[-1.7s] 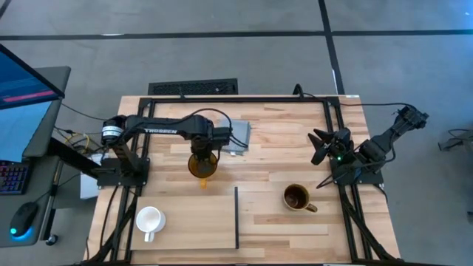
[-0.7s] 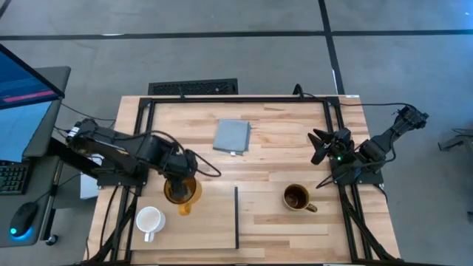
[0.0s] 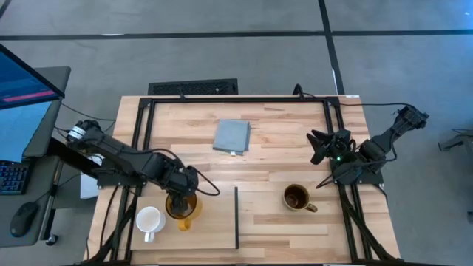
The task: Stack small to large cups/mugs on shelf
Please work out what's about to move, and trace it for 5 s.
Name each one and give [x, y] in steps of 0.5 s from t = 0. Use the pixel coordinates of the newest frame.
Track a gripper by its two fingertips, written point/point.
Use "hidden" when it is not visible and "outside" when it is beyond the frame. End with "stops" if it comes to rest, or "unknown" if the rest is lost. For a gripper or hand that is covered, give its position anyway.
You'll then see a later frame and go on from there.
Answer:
amber glass mug: [183, 207] [182, 211] [180, 215] stops
robot's left gripper: [184, 192]/[184, 193] [181, 202]/[181, 203] [179, 203]/[180, 204] [180, 204]/[180, 205] [181, 209]/[181, 209] [177, 205]/[177, 207] [180, 203]/[181, 207] [184, 205]/[185, 209] stops

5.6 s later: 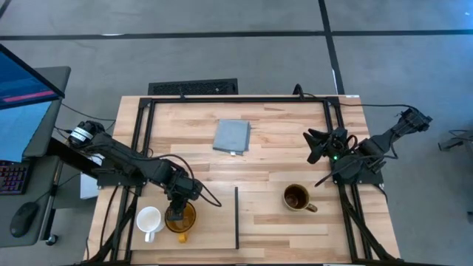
robot's left gripper: [183, 204]/[183, 208] [184, 201]/[183, 212] [180, 195]/[179, 207] [193, 155]/[195, 169] [186, 142]/[191, 155] stops
robot's right gripper: [303, 133]/[309, 129] [303, 133]/[309, 129] [303, 133]/[308, 129] [303, 133]/[308, 129] [298, 144]/[301, 137] [307, 159]/[310, 155] [308, 176]/[313, 173] [301, 186]/[304, 180] [297, 187]/[297, 180] [289, 185]/[287, 179] [287, 191]/[283, 184]

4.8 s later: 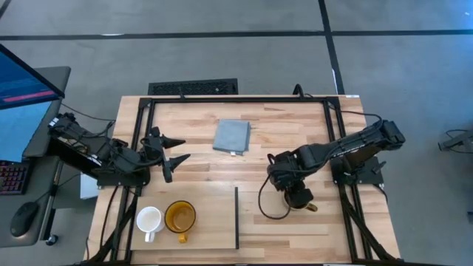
olive brown ceramic mug: [296, 198] [296, 198] [296, 198] [295, 196] [288, 190] [270, 170] [247, 155] [223, 172] [216, 193] [217, 205] [219, 210]
robot's right gripper: [289, 188]/[286, 182] [286, 191]/[282, 185] [289, 190]/[285, 184] [287, 188]/[286, 186] [286, 183]/[285, 181] [269, 161]/[269, 159] [250, 141]/[250, 139] [229, 161]/[230, 160] [222, 184]/[223, 182] [225, 198]/[227, 196] [224, 202]/[225, 200]

